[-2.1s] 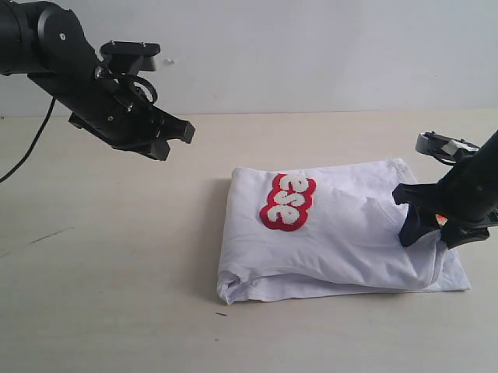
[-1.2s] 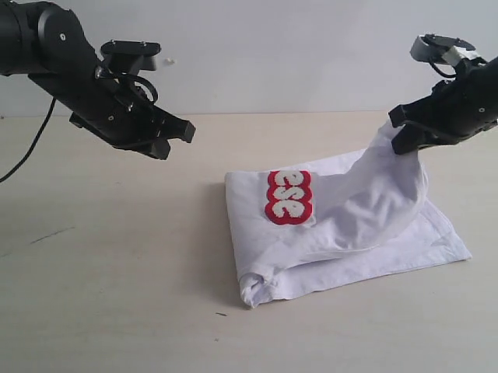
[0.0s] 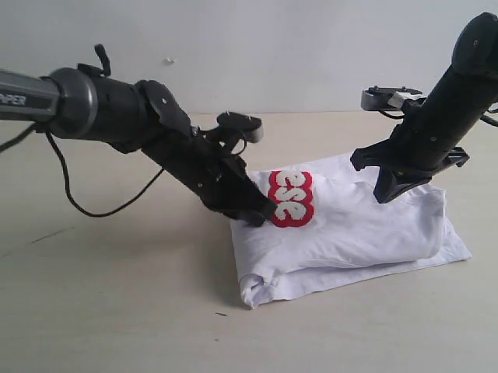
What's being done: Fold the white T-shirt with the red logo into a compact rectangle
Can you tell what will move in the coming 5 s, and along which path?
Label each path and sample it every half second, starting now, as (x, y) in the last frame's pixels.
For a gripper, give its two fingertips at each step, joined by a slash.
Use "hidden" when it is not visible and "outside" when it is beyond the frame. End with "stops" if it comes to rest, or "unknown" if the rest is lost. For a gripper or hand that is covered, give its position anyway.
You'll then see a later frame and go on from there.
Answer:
white T-shirt with red logo: (336, 224) (285, 220) (261, 218) stops
robot's left gripper: (259, 222)/(264, 225) (191, 222)/(196, 225) (182, 186)/(188, 188) (205, 206)/(210, 208) (201, 167)/(207, 169) (188, 196)/(194, 198) (193, 197)/(198, 199) (214, 250)/(214, 250) (206, 198)/(207, 199) (180, 143)/(181, 143) (149, 104)/(149, 104)
robot's right gripper: (379, 198)/(379, 198) (374, 191)/(375, 191) (364, 176)/(365, 176) (358, 224)/(359, 224) (335, 210)/(335, 210) (337, 218)/(338, 218) (336, 198)/(336, 198) (337, 205)/(338, 205) (339, 179)/(339, 179) (337, 166)/(338, 166) (352, 117)/(352, 117)

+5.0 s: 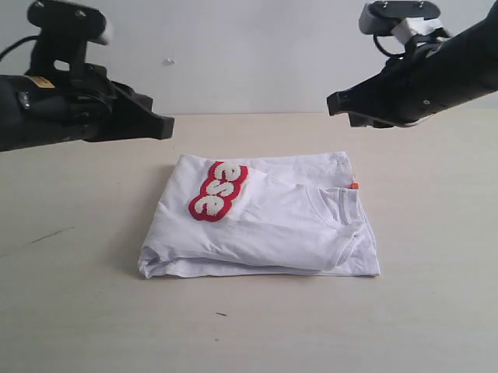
white T-shirt with red logo: (261, 218) (261, 218) (261, 218) (261, 218) (261, 218) (261, 218) (259, 218) (243, 231) (229, 246) stops
robot's left gripper: (152, 108)/(153, 108) (76, 37)/(77, 37) outside outside outside outside outside outside outside outside outside
robot's right gripper: (349, 121)/(349, 121) (415, 22)/(416, 22) outside outside (371, 141)/(371, 141) (262, 186)/(262, 185) (235, 220)/(235, 220) (212, 239)/(212, 239) (203, 264)/(204, 264) (187, 207)/(188, 207) (181, 231)/(181, 230)

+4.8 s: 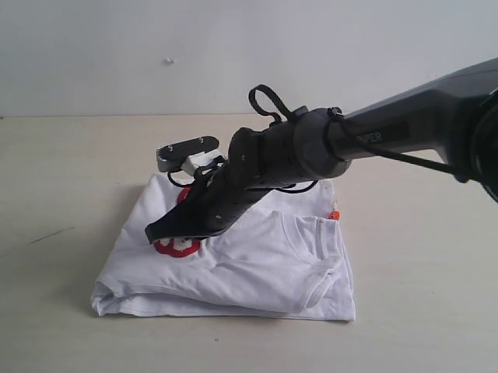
robot's right gripper: (180, 234)/(180, 234) (163, 200)/(163, 200) (160, 207)/(161, 207) (174, 145)/(175, 145) (308, 61)/(308, 61) outside outside outside outside outside outside

